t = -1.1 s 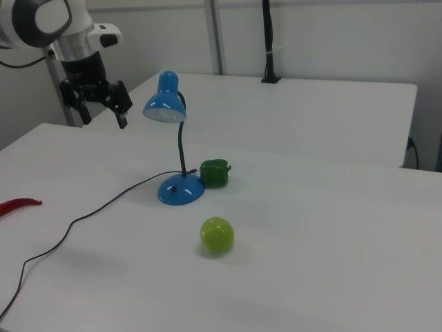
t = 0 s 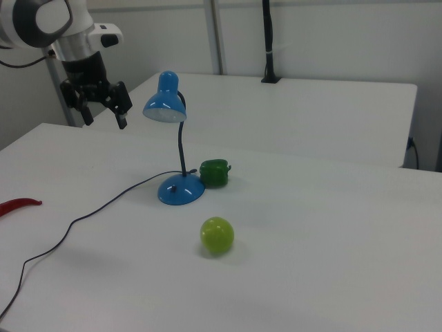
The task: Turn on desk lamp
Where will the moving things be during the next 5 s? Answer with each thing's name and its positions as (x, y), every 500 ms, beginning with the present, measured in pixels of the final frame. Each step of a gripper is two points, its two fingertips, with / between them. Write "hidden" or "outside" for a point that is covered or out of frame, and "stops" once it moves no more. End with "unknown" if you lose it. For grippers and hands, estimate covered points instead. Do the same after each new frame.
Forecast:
gripper: (123, 126)/(92, 123) (112, 131)/(106, 131) (116, 145)/(116, 145) (135, 163)/(135, 163) (152, 169)/(151, 169) (166, 172)/(166, 172) (173, 178)/(173, 178) (175, 183)/(175, 183) stops

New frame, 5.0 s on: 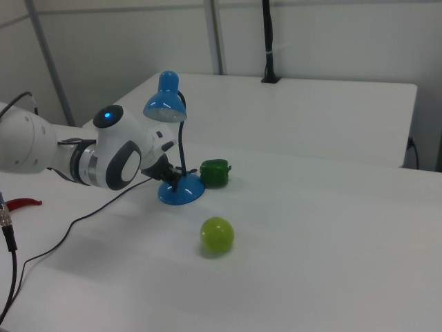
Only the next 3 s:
gripper: (176, 185)/(176, 185) (176, 185)/(176, 185) (176, 185)/(176, 185) (158, 189)/(158, 189) (133, 183)/(112, 180) (121, 151)/(90, 146) (121, 128)/(91, 123)

